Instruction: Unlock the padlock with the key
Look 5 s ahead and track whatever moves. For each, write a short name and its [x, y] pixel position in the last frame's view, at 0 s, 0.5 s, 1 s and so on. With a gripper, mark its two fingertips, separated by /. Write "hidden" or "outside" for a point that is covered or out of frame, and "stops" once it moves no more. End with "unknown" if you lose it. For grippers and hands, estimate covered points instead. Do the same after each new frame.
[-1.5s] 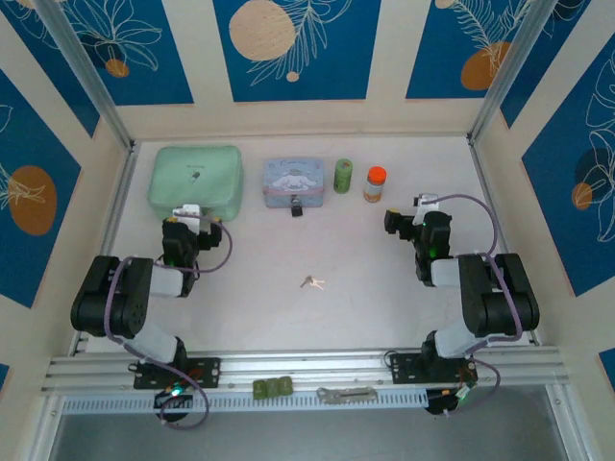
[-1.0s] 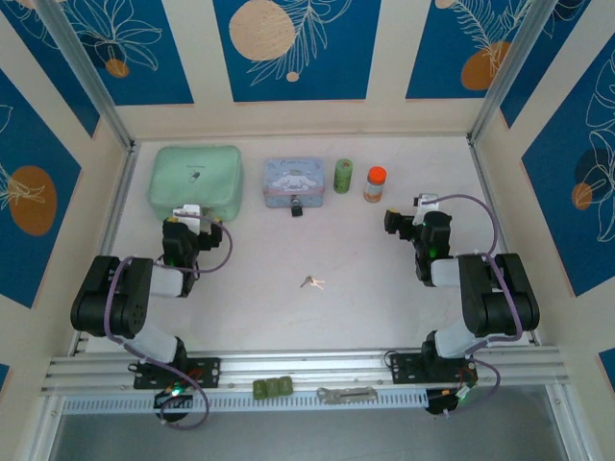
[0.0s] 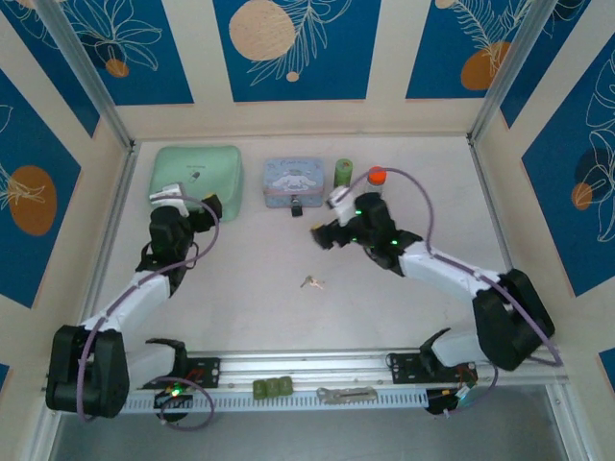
bunch of small silver keys: [312, 282] [312, 282] [312, 282] [309, 280] [306, 278] [309, 284] [317, 297] [317, 296] [319, 290] [321, 273] [319, 261]
robot's left gripper: [179, 204]/[211, 196] [186, 218]/[213, 205] [189, 221]/[215, 206] [210, 233]/[232, 218] [251, 256]/[269, 237] [257, 261]/[274, 240] [249, 254]/[267, 233] [241, 253]/[259, 233] [244, 252]/[262, 232] [272, 244]/[286, 230] [288, 238]/[299, 227]
robot's right gripper: [318, 226]/[343, 208] [301, 273]/[311, 259] [311, 289]/[318, 280] [313, 282]/[313, 282] [309, 276]/[309, 276] [316, 287]/[317, 287] [314, 286]/[324, 280] [311, 294]/[320, 287] [315, 285]/[315, 285] [317, 259]/[317, 259] [319, 249]/[319, 249]

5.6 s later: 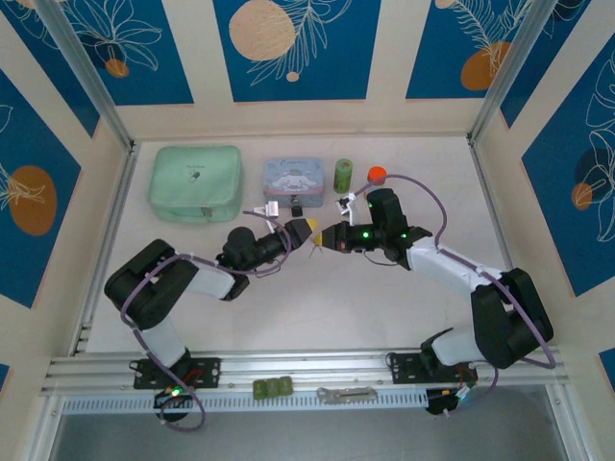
bunch of small silver keys: [316, 247] [318, 241] [318, 239] [318, 237] [320, 235] [319, 238] [319, 237] [324, 240] [332, 238] stops
robot's left gripper: [309, 226]/[315, 221] [312, 224]/[314, 222] [312, 225]/[312, 225] [316, 224]/[316, 224] [316, 222]/[316, 222] [316, 222]/[316, 222] [315, 221]/[315, 221] [290, 215]/[297, 208] stops
robot's right gripper: [317, 240]/[318, 240] [321, 236]/[321, 236] [319, 233]/[326, 235] [321, 234]/[326, 234] [319, 230]/[321, 230] [319, 235]/[321, 234] [320, 233]/[320, 233] [329, 239]/[329, 239] [336, 237]/[337, 237] stops

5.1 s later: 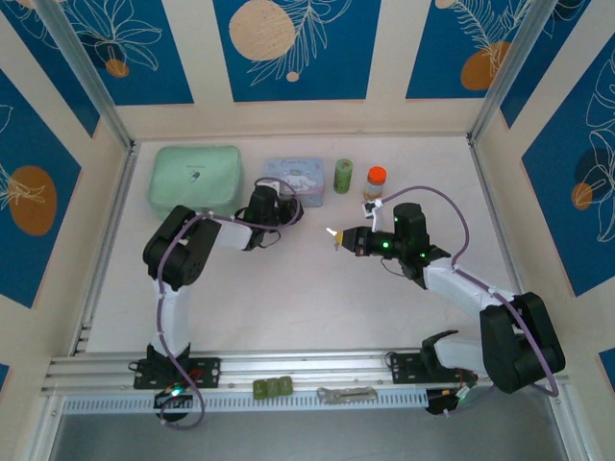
bunch of small silver keys: [334, 236] [333, 237] [332, 241] [331, 245] [327, 246] [320, 245] stops
black padlock: hidden hidden hidden [298, 212] [298, 219] [298, 230] [301, 236] [305, 238] [309, 239] stops
light blue tin box: [293, 182] [293, 181] [293, 184] [294, 187] [299, 194] [301, 204] [303, 209] [307, 211] [311, 213] stops
robot's left gripper: [291, 210]/[300, 207] [294, 207]/[300, 206] [298, 205]/[300, 204] [298, 209]/[300, 208] [300, 213]/[301, 211] [296, 228]/[296, 226] [305, 237]/[306, 235] [308, 235]/[308, 233] stops
robot's right gripper: [338, 236]/[339, 236] [338, 237]/[338, 237] [338, 237]/[338, 237] [337, 241]/[337, 242] [330, 247]/[330, 247] [324, 241]/[324, 242] [322, 255]/[322, 255] [323, 256]/[323, 256] [322, 253]/[322, 253] stops

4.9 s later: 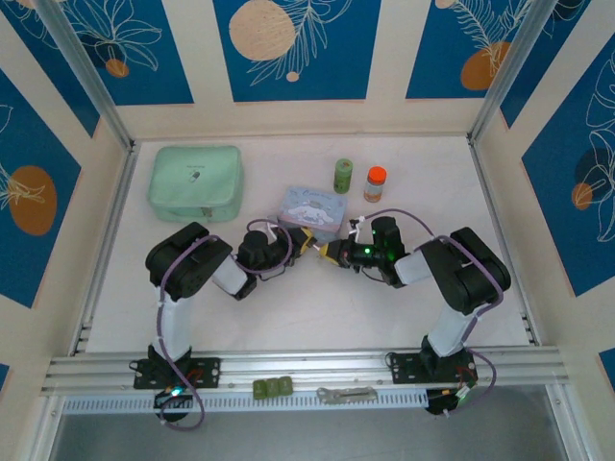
bunch of small silver keys: [320, 251] [318, 247] [318, 245] [319, 244] [318, 243] [318, 238] [318, 237] stops
black padlock: [310, 239] [309, 236] [309, 234] [310, 232] [309, 230] [309, 226] [309, 225] stops
robot's left gripper: [311, 236]/[311, 235] [309, 235]/[310, 233] [310, 231]/[310, 230] [312, 230]/[312, 229] [310, 229]/[311, 227] [310, 225]/[310, 223] [310, 224]/[311, 222] stops
robot's right gripper: [322, 251]/[322, 251] [320, 248]/[320, 248] [320, 244]/[320, 244] [322, 243]/[322, 243] [320, 242]/[320, 243] [320, 237]/[320, 237] stops

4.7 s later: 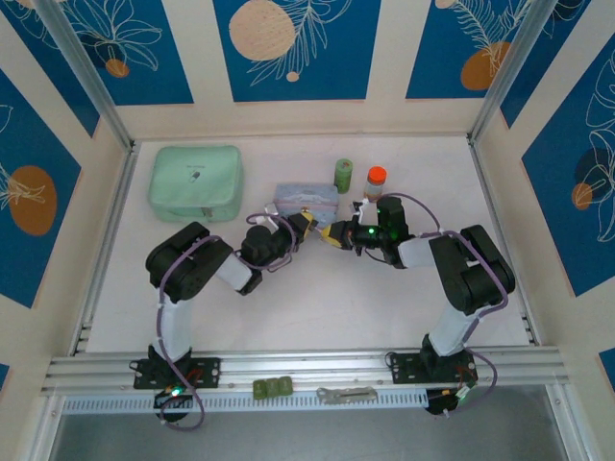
black padlock: [311, 222] [311, 222] [311, 223] [314, 226] [313, 226] [312, 227] [312, 228] [312, 230] [314, 235] [315, 240] [315, 244]
light blue tin box: [306, 206] [306, 206] [306, 206] [308, 208] [309, 209] [308, 208] [308, 209] [308, 209] [312, 212] [316, 215] [319, 217]
robot's left gripper: [312, 220]/[313, 219] [313, 222]/[314, 220] [312, 220]/[312, 219] [314, 224]/[315, 222] [315, 226]/[315, 224] [311, 222]/[311, 221] [310, 222]/[310, 221] [313, 229]/[314, 227] [315, 232]/[315, 230] [320, 240]/[321, 239] [313, 244]/[319, 238]

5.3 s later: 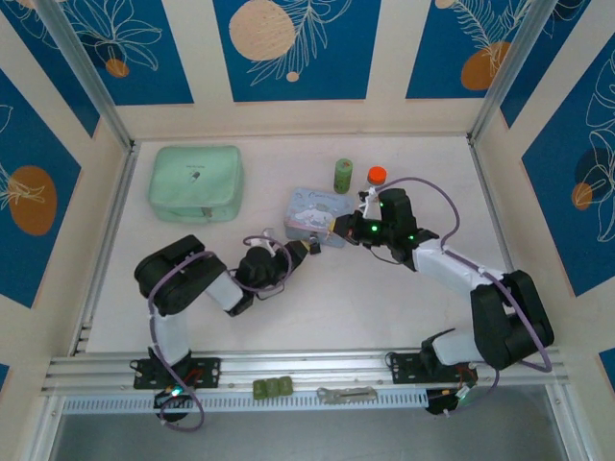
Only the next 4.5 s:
bunch of small silver keys: [330, 232] [326, 230] [324, 229] [324, 228] [328, 228] [335, 233] [336, 247] [337, 251] [338, 255] [338, 259]
robot's left gripper: [302, 253]/[308, 246] [312, 232]/[316, 225] [319, 230]/[321, 224] [321, 229]/[322, 226] [320, 229]/[320, 229] [332, 231]/[333, 231] [330, 244]/[330, 244] [328, 245]/[328, 245] [328, 242]/[328, 242] [295, 241]/[306, 235]
robot's right gripper: [331, 227]/[331, 227] [332, 224]/[332, 224] [328, 223]/[328, 224] [327, 222]/[327, 222] [336, 217]/[342, 222] [339, 228]/[343, 229] [341, 227]/[344, 228] [332, 241]/[334, 241] [334, 244]/[334, 244] [341, 256]/[341, 256]

